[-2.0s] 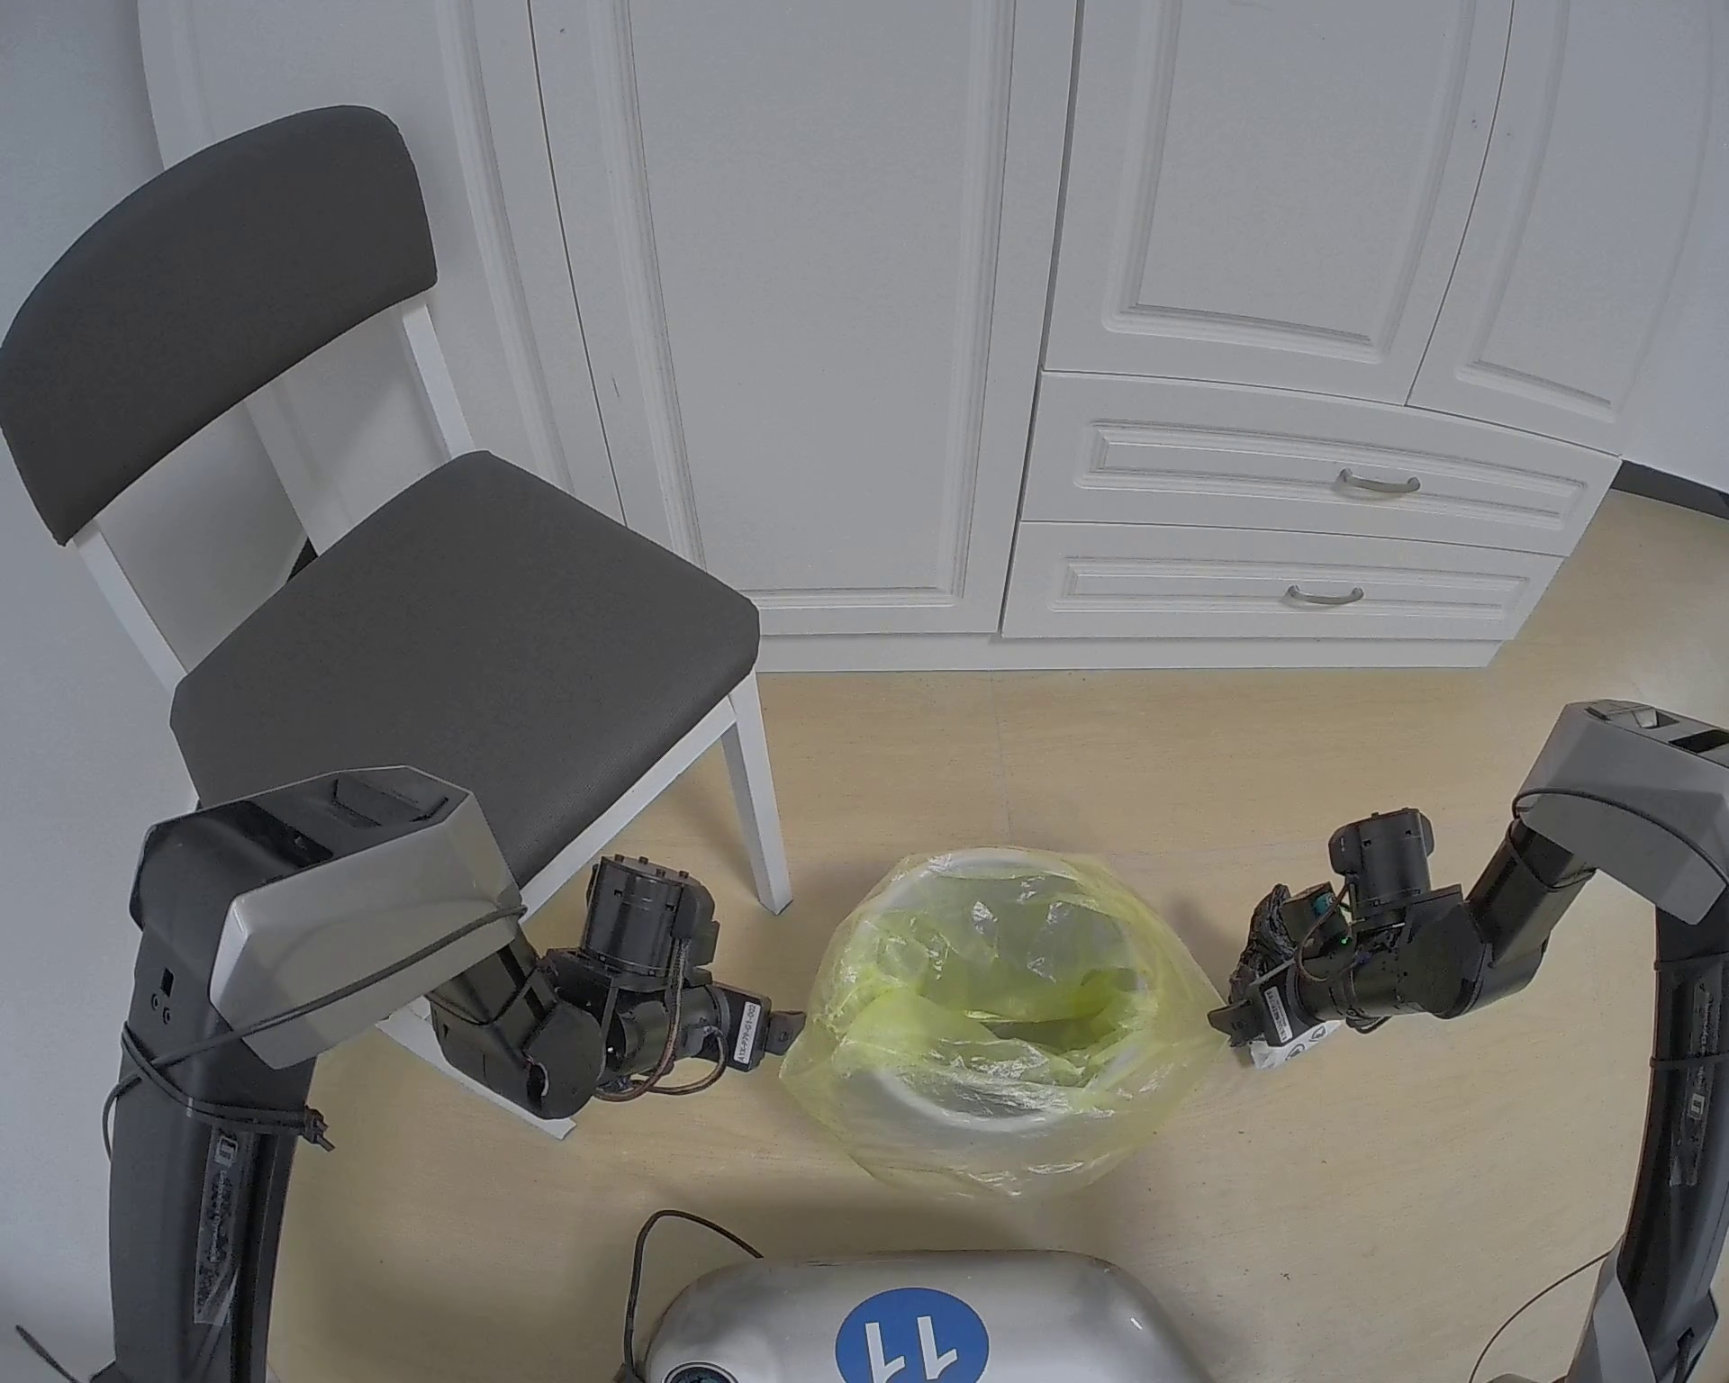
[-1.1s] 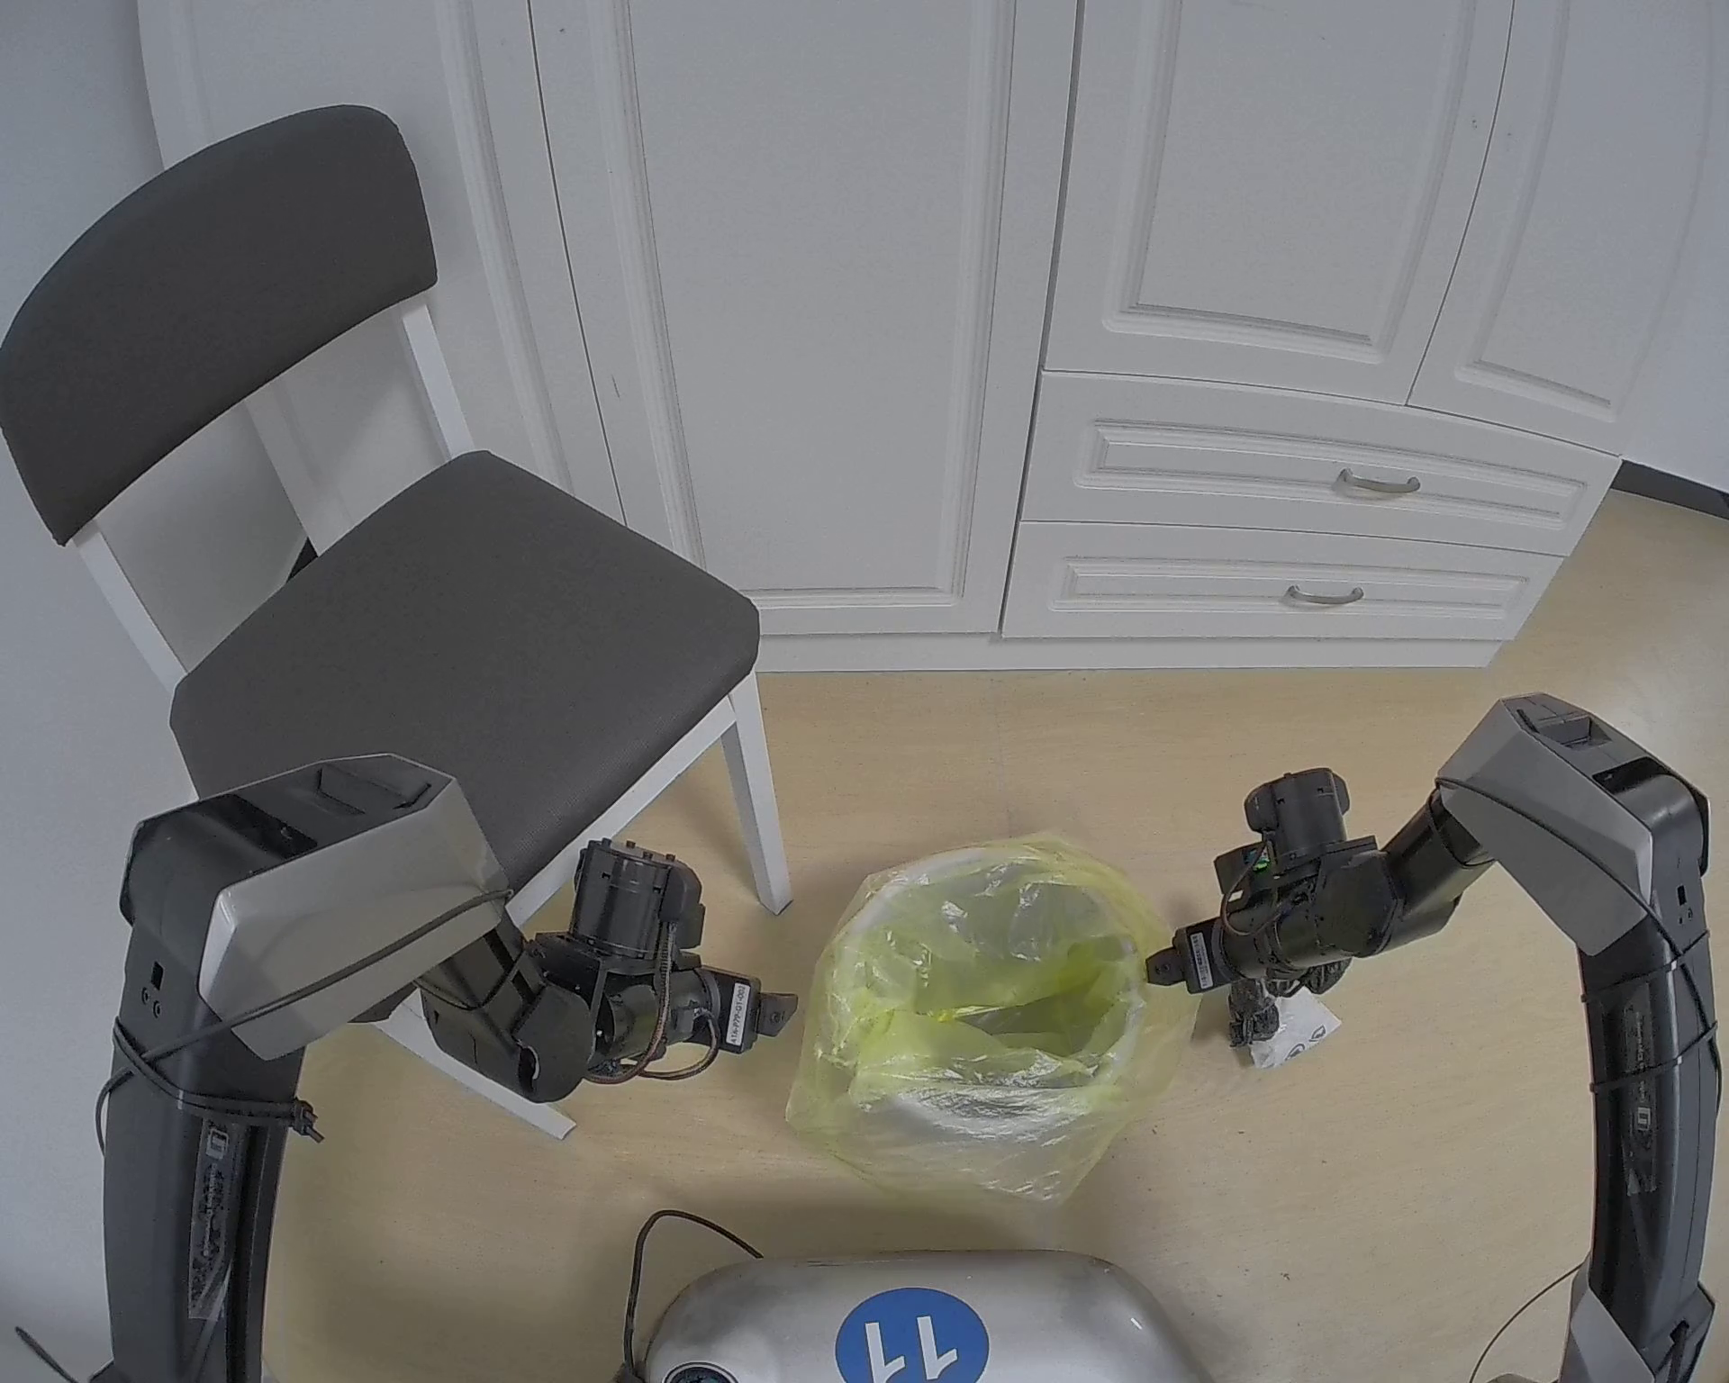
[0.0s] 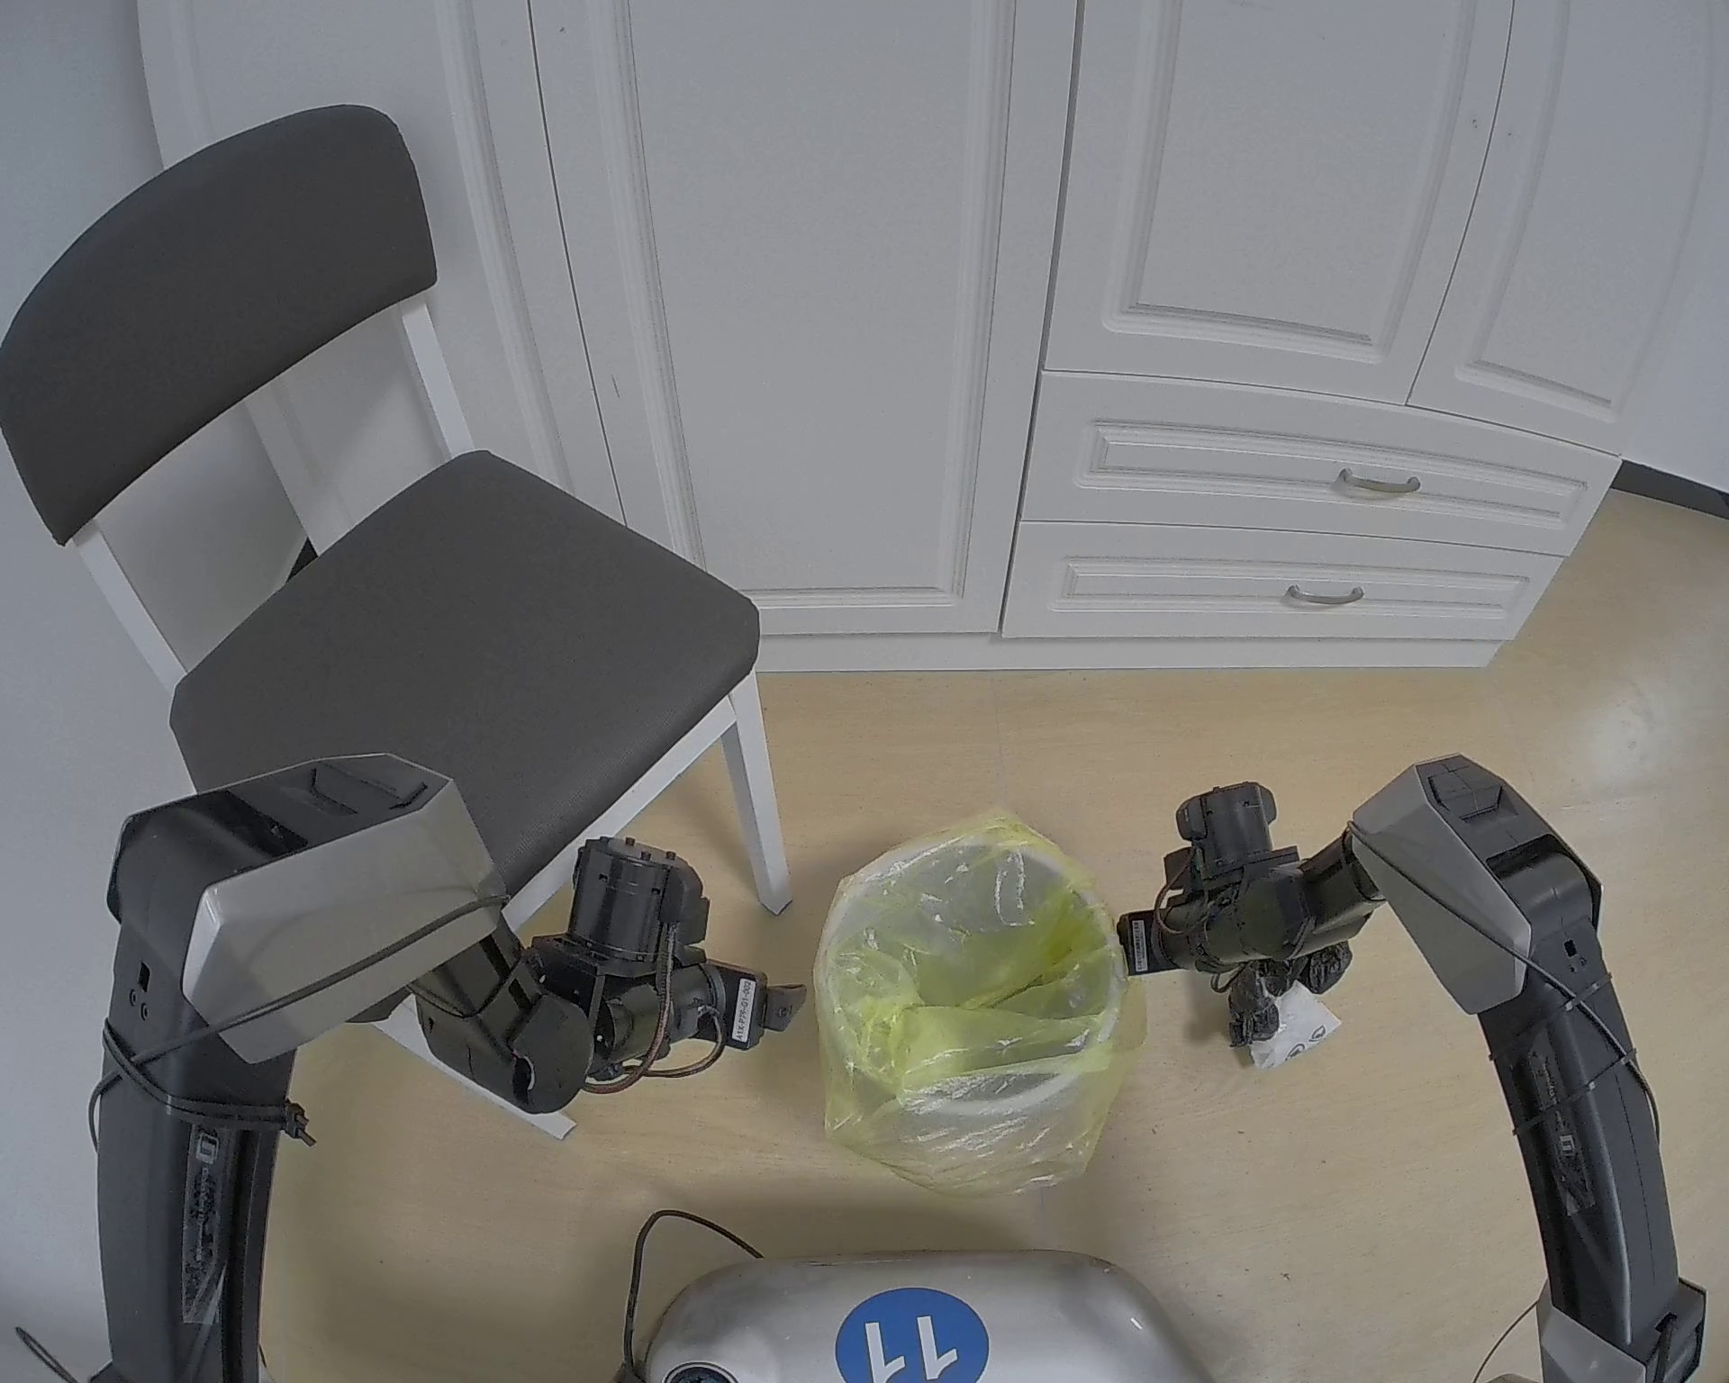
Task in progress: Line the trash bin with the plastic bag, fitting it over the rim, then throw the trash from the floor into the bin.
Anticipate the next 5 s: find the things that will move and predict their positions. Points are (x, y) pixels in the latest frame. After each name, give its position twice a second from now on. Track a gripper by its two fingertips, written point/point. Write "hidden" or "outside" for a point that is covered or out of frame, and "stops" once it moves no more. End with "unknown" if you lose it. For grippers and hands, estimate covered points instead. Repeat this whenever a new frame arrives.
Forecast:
robot's left gripper: (683, 967)/(797, 996) (709, 926)/(829, 959) (753, 927)/(878, 970) (701, 1001)/(820, 1053) (677, 996)/(791, 1039) (691, 982)/(799, 1018) (679, 994)/(787, 1030) (676, 985)/(785, 1021) (673, 978)/(784, 1014) (668, 953)/(784, 992) (694, 955)/(826, 1009)
robot's right gripper: (1091, 953)/(1180, 940) (1134, 987)/(1220, 953) (1144, 1010)/(1226, 965) (1152, 997)/(1234, 951) (1137, 975)/(1220, 922) (972, 925)/(1078, 881) (971, 934)/(979, 930) (965, 1067)/(970, 1065) (931, 1132)/(936, 1128) (983, 1052)/(989, 1048) (1056, 1001)/(1168, 934)

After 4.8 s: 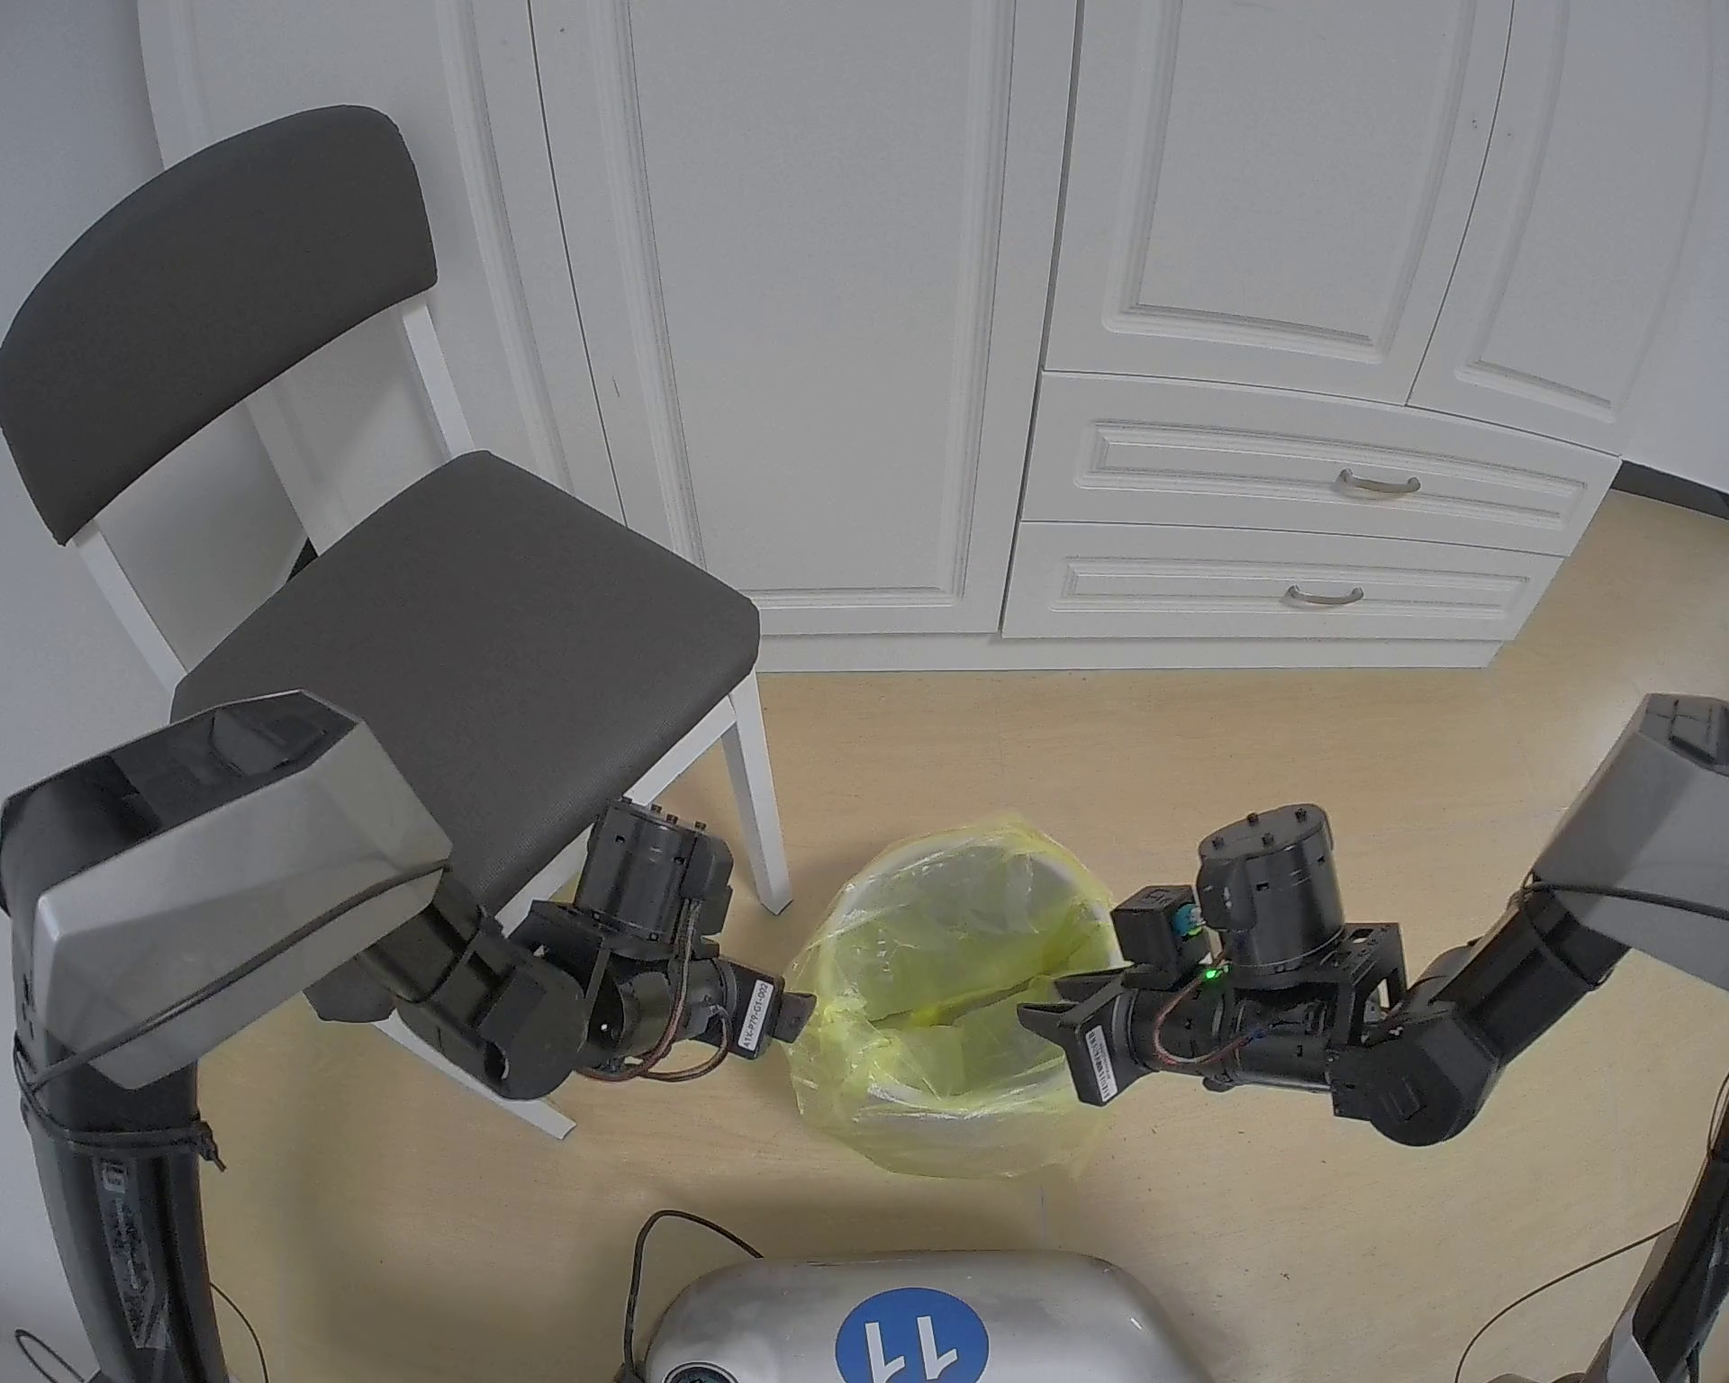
robot's left gripper: (680, 959)/(804, 1006) (671, 933)/(816, 994) (597, 816)/(760, 901) (510, 675)/(696, 789) (477, 681)/(653, 796) (458, 681)/(629, 790) (465, 700)/(628, 807) (470, 713)/(624, 813) (482, 731)/(630, 828) (478, 738)/(625, 833) (467, 739)/(615, 835)
robot's right gripper: (1026, 1011)/(1058, 989) (1149, 965)/(1269, 903) (1289, 874)/(1395, 847) (1276, 907)/(1374, 891) (1261, 892)/(1349, 910) (1231, 888)/(1312, 914) (1239, 901)/(1319, 920) (1244, 961)/(1326, 974) (1253, 978)/(1318, 987) (1290, 984)/(1295, 985) (1286, 903)/(1290, 904)

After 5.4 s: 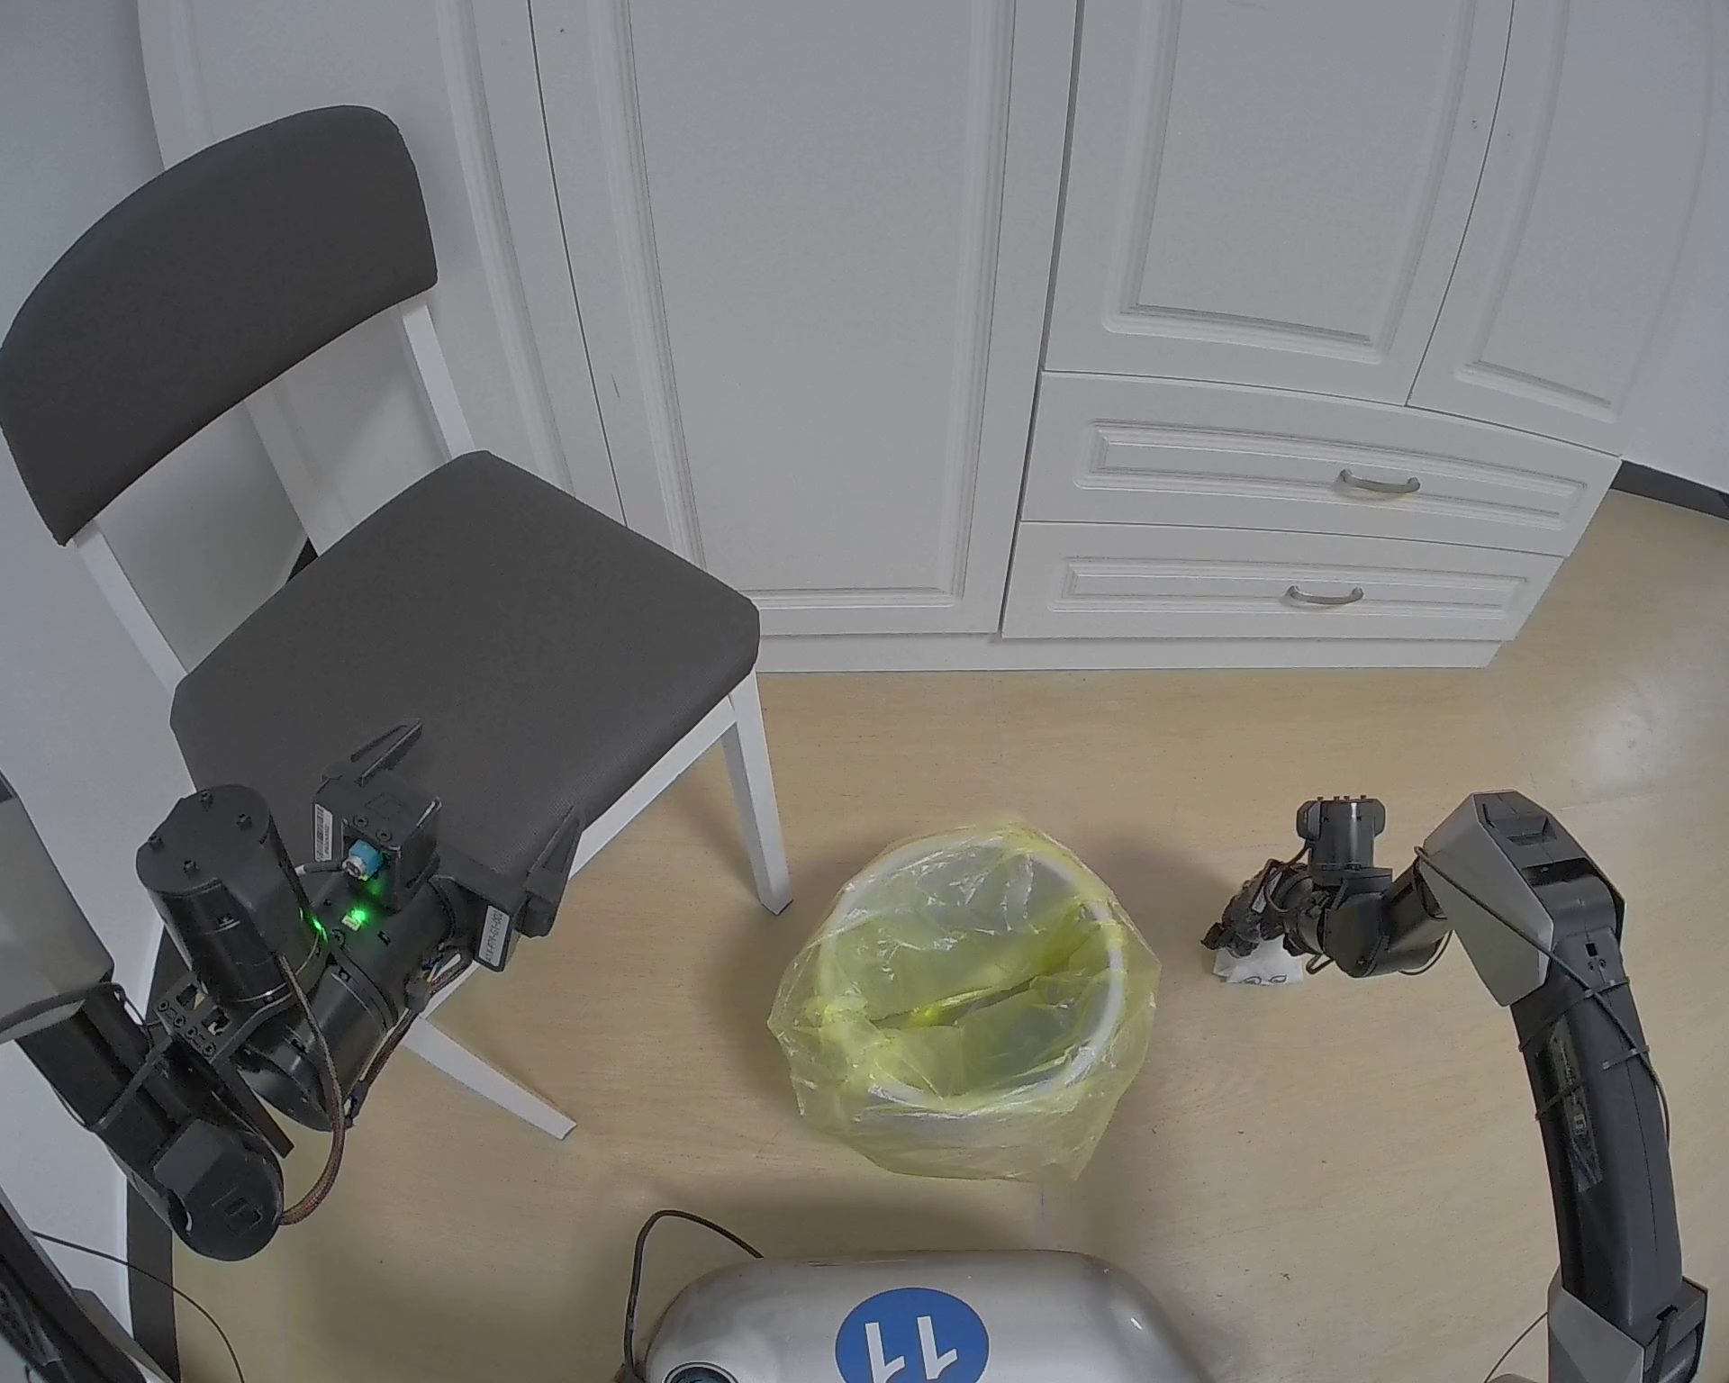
crumpled black wrapper with white label: (1262, 926) (1264, 924) (1291, 864) (1283, 788) (1268, 727) (1243, 696) (1193, 684) (1109, 680) (1031, 679) (960, 680) (960, 758)
robot's left gripper: (421, 739)/(574, 822) (425, 738)/(577, 821) (415, 712)/(571, 792) (400, 689)/(559, 767) (388, 673)/(550, 750) (376, 663)/(538, 739) (366, 653)/(530, 728) stops
robot's right gripper: (1284, 897)/(1288, 899) (1287, 895)/(1291, 897) (1305, 842)/(1310, 843) (1325, 746)/(1331, 746) (1280, 714)/(1286, 713) (1280, 675)/(1287, 673) (1228, 664)/(1236, 662) (1153, 702)/(1161, 702) (1052, 617)/(1060, 619) (967, 620)/(974, 624) (985, 723)/(991, 727)

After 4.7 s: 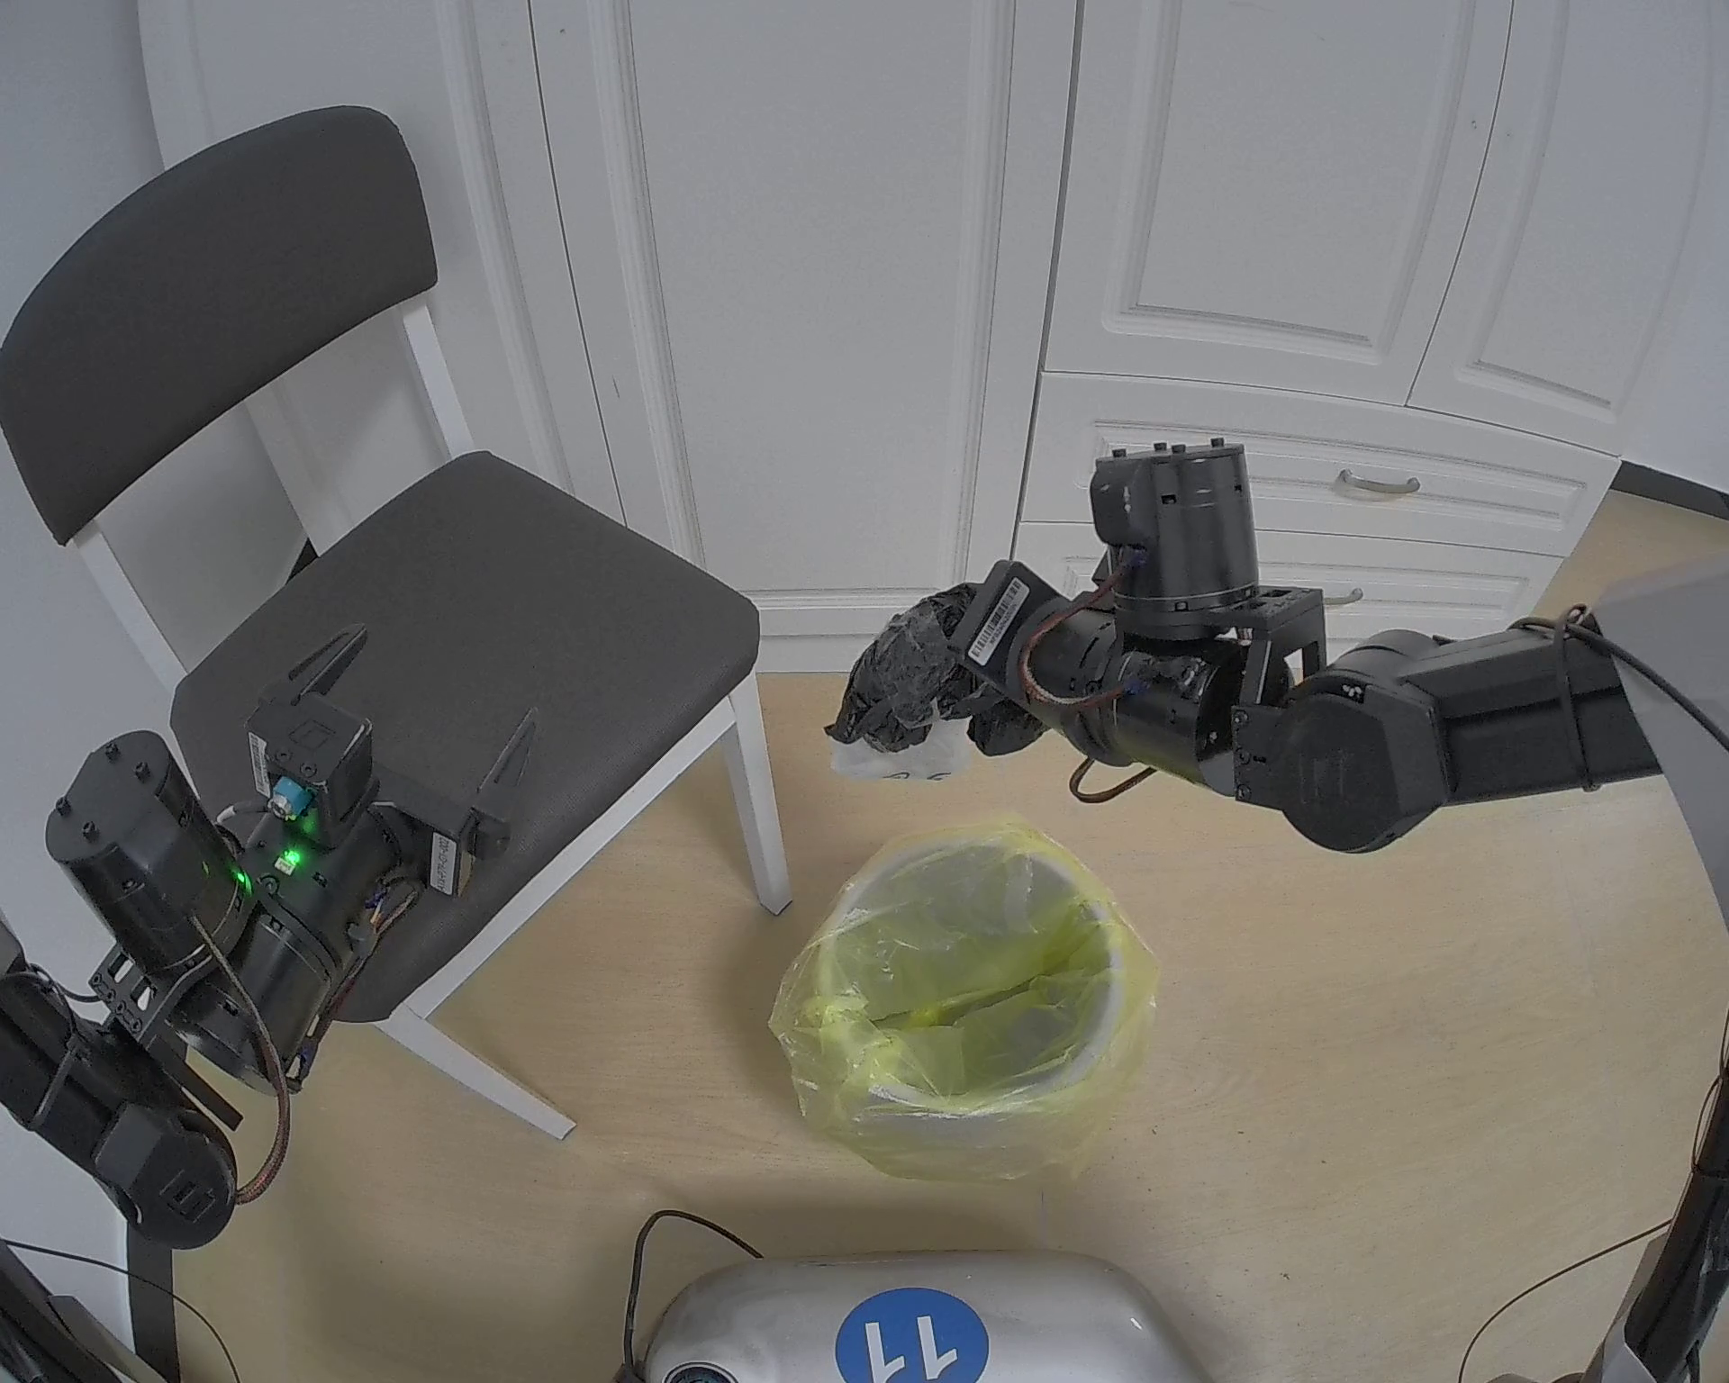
crumpled black wrapper with white label: (932, 681) (979, 809) (1007, 921) (996, 969) (971, 940) (947, 897) (953, 924) (959, 947) (965, 970) (970, 991) (960, 1003)
robot's right gripper: (969, 640)/(976, 644) (1015, 783)/(1021, 786) (1027, 862)/(1034, 864) (1003, 913)/(1010, 915) (982, 894)/(988, 897) (974, 833)/(980, 835) (972, 876)/(978, 878) (972, 907)/(977, 909) (967, 943)/(972, 945) (967, 964)/(973, 966) (919, 956)/(1018, 981)

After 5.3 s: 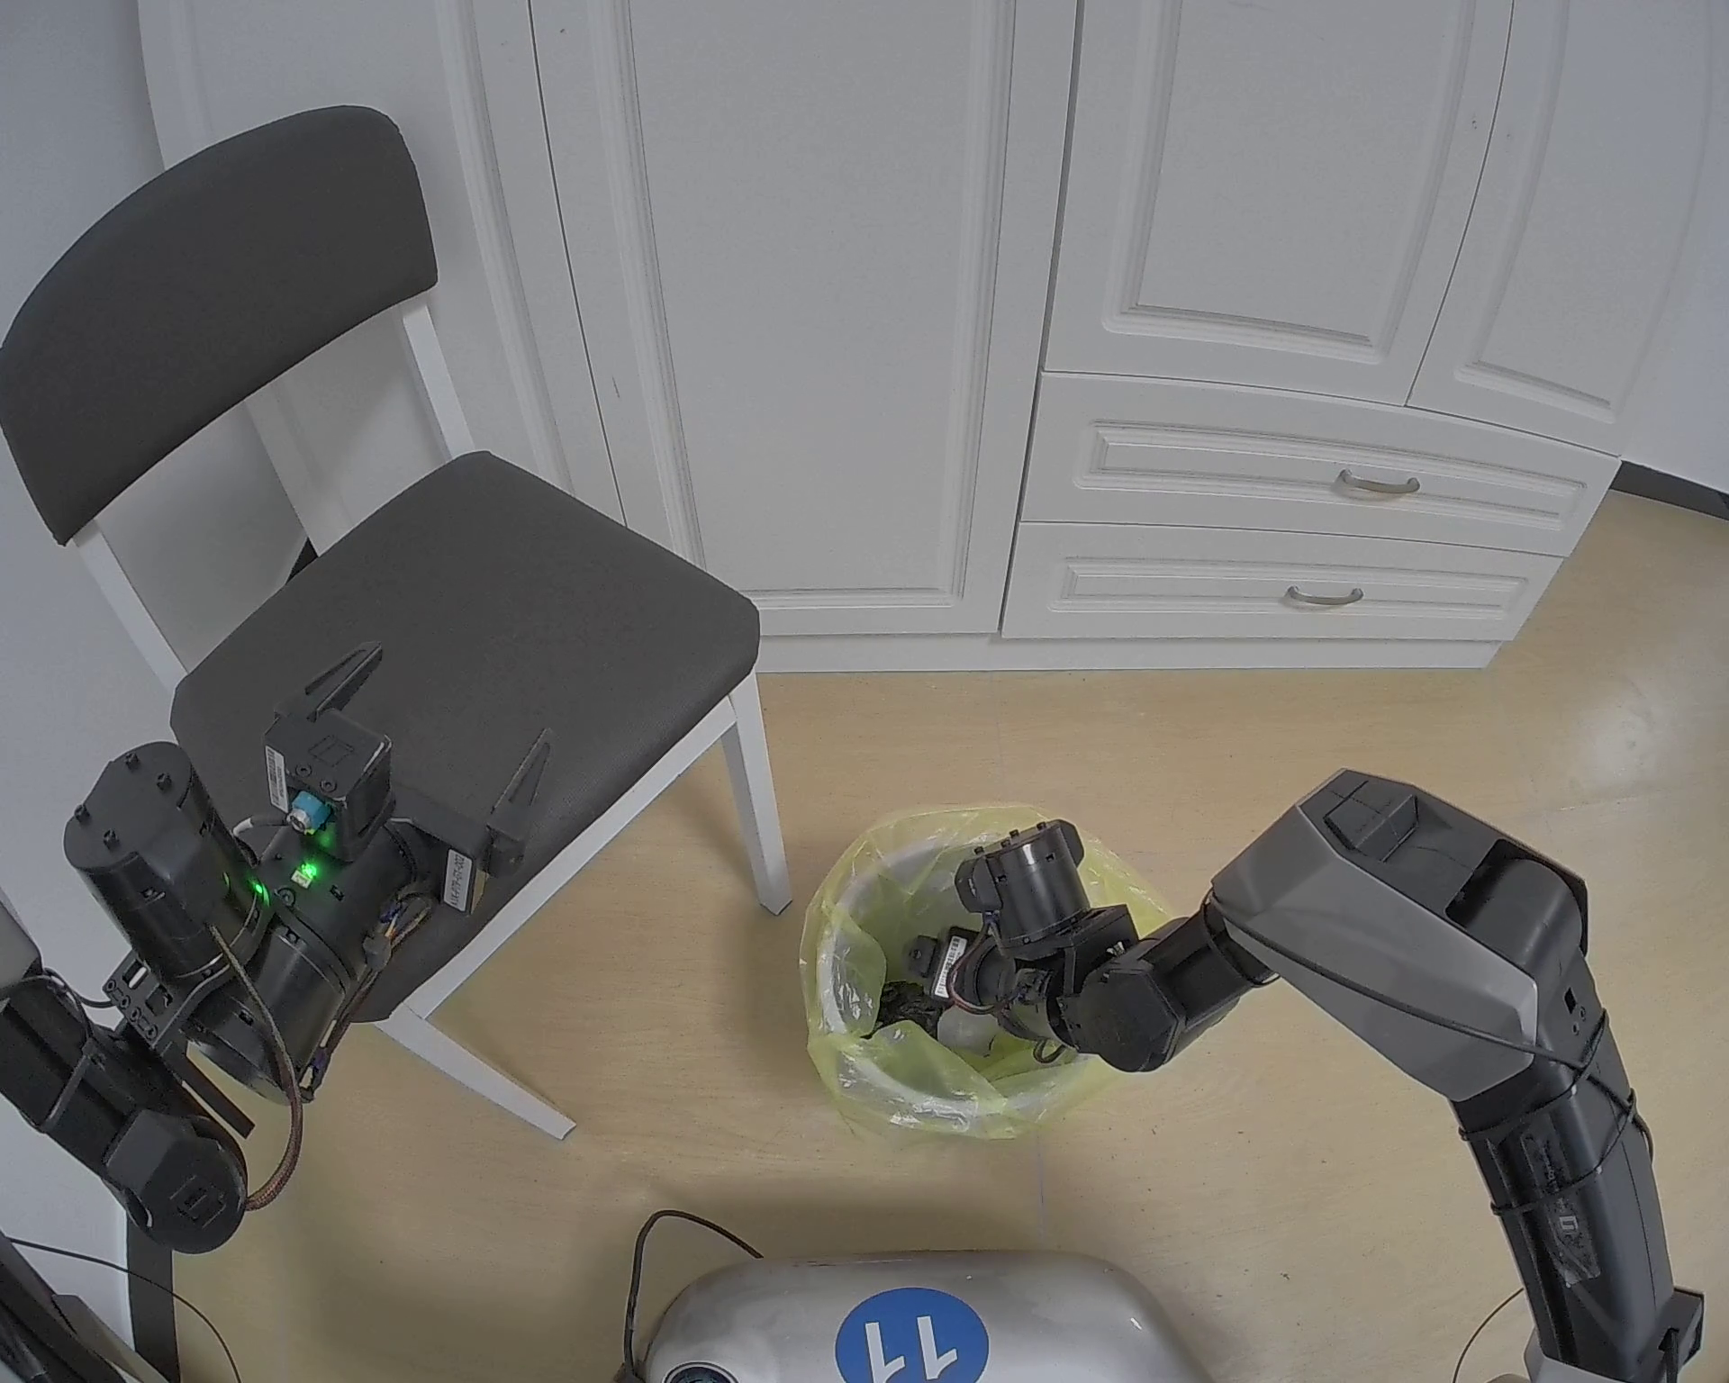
robot's left gripper: (382, 663)/(545, 746) (385, 666)/(548, 751) (408, 690)/(567, 777) (418, 701)/(576, 790) (419, 703)/(577, 791) (418, 718)/(574, 805) (429, 757)/(591, 831) (412, 774)/(573, 821) (314, 723)/(472, 754) (130, 668)/(271, 671) outside/(111, 719)
robot's right gripper: (913, 952)/(1025, 980) (919, 933)/(1037, 956) (1032, 901)/(1150, 897) (1122, 946)/(1228, 916) (1140, 968)/(1239, 941) (1122, 971)/(1222, 948) (1137, 964)/(1236, 941) (1204, 904)/(1304, 886) (1329, 768)/(1429, 772) (1504, 661)/(1593, 686) (1682, 641)/outside

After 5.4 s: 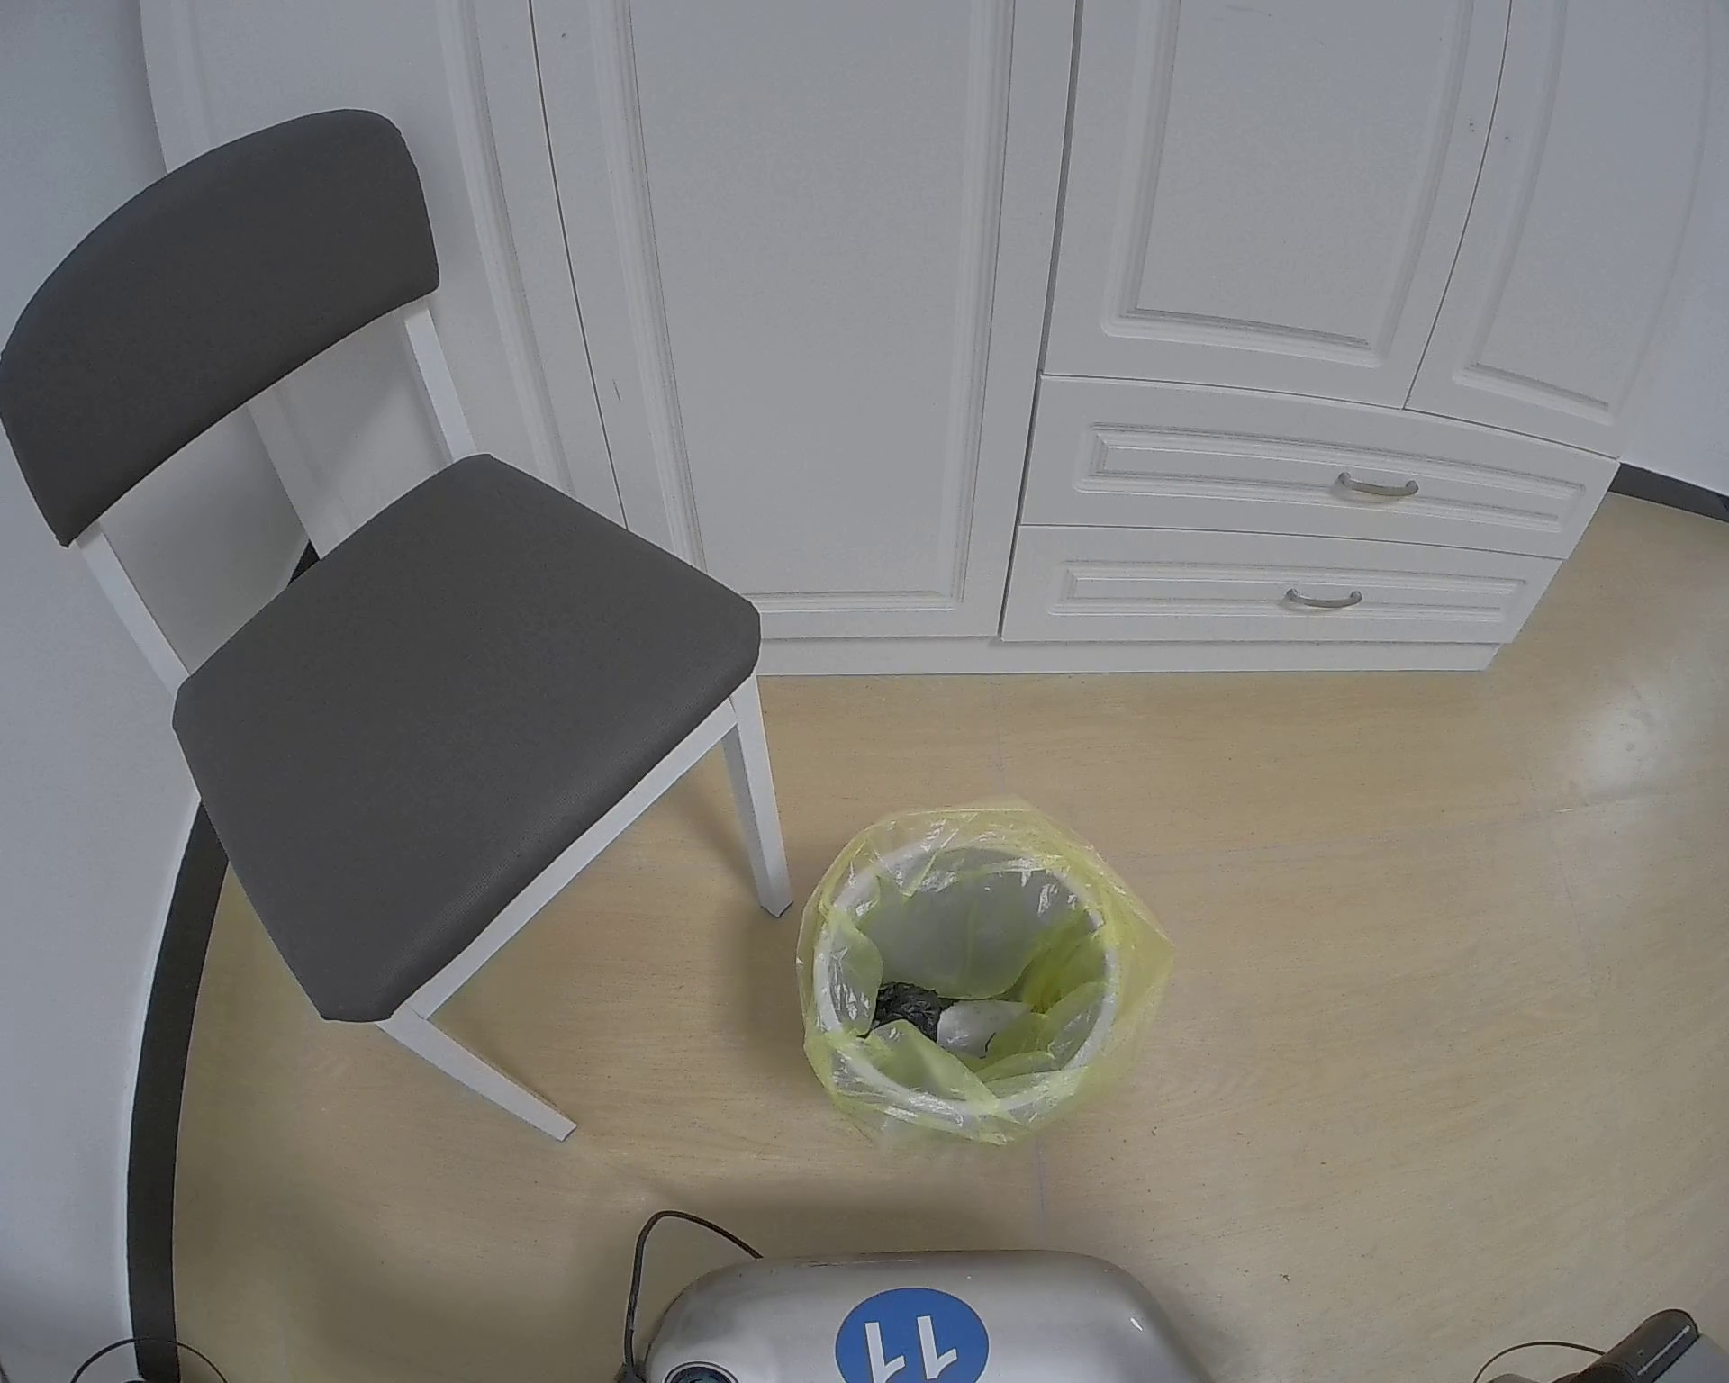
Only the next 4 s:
robot's left gripper: outside outside outside outside outside/(42, 1114) outside/(119, 1159) (49, 1144)/(175, 1204) (50, 1145)/(173, 1202) (83, 1167)/(210, 1234)
robot's right gripper: outside (937, 154)/outside outside outside outside (1713, 1073)/outside (1656, 1128)/outside (1636, 1148)/(1721, 1102) (1636, 1148)/(1721, 1102)

